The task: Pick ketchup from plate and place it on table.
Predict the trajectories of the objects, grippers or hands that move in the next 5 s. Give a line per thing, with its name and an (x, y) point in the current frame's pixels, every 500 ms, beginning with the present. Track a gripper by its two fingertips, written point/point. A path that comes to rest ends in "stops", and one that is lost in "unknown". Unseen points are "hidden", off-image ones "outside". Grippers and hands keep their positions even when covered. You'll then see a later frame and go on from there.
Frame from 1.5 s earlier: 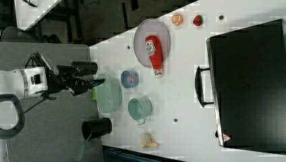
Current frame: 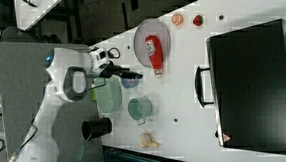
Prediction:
red ketchup bottle: (155, 54) (155, 54) (154, 53) (152, 51) (151, 48) (136, 54) (121, 62) (137, 74) (153, 86) (167, 96) (170, 97)
black robot gripper: (143, 76)/(130, 70) (151, 62)/(140, 59) (156, 53)/(146, 51) (158, 50)/(148, 49) (160, 47)/(149, 46) (146, 53)/(135, 52) (133, 62)/(121, 60) (148, 76)/(136, 73) (163, 90)/(151, 86) (175, 101)/(162, 96) (150, 93)/(137, 84)

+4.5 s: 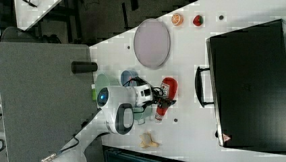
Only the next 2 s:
red ketchup bottle: (167, 96) (169, 97) (172, 98) stops
black robot gripper: (176, 102)/(163, 96) (151, 93)/(138, 84) (126, 84)/(113, 73) (108, 90)/(96, 76) (101, 95)/(88, 80)

